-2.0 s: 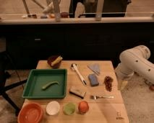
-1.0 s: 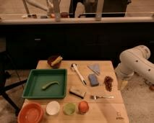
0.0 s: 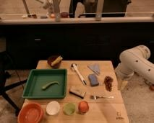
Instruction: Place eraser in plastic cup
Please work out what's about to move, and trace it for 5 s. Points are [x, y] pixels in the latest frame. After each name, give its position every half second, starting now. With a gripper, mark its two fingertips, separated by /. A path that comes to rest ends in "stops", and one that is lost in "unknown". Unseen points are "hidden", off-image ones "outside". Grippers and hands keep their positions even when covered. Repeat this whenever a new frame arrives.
robot's right gripper: [119, 89]/[115, 71] [119, 89]/[115, 71] [118, 88]/[115, 71] [113, 89]/[115, 73] [107, 91]/[112, 76] [99, 94]/[103, 78] [97, 95]/[101, 79] [97, 95]/[100, 79] [87, 99]/[91, 83] [81, 101]/[85, 85] [79, 100]/[83, 85]

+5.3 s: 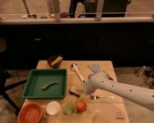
whiteboard eraser: [78, 92] [78, 92] [78, 92] [78, 92] [79, 90] [80, 87] [76, 86] [71, 87] [70, 88] [66, 90] [62, 92]
robot's right gripper: [79, 100]/[82, 85] [79, 99]/[82, 85] [80, 97]/[83, 87] [81, 93]/[82, 91] [83, 90]/[84, 89] [86, 87]/[86, 86] [82, 84]/[82, 83] [76, 85]/[75, 84] [75, 85]/[75, 84] [71, 86]/[71, 85] [66, 85]/[65, 85]

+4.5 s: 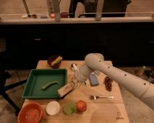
whiteboard eraser: [66, 90] [62, 92] [65, 95] [67, 99] [68, 99] [66, 100] [67, 103] [68, 106] [69, 107] stops
robot's right gripper: [71, 86]/[71, 85] [66, 85]/[65, 85] [66, 86]/[65, 86] [69, 92]/[67, 92] [69, 92]/[68, 92] [67, 93]/[66, 93] [66, 95]/[65, 95] [68, 99]/[67, 99] [69, 100]/[67, 100] [69, 100]/[67, 100] [72, 101]/[64, 101]

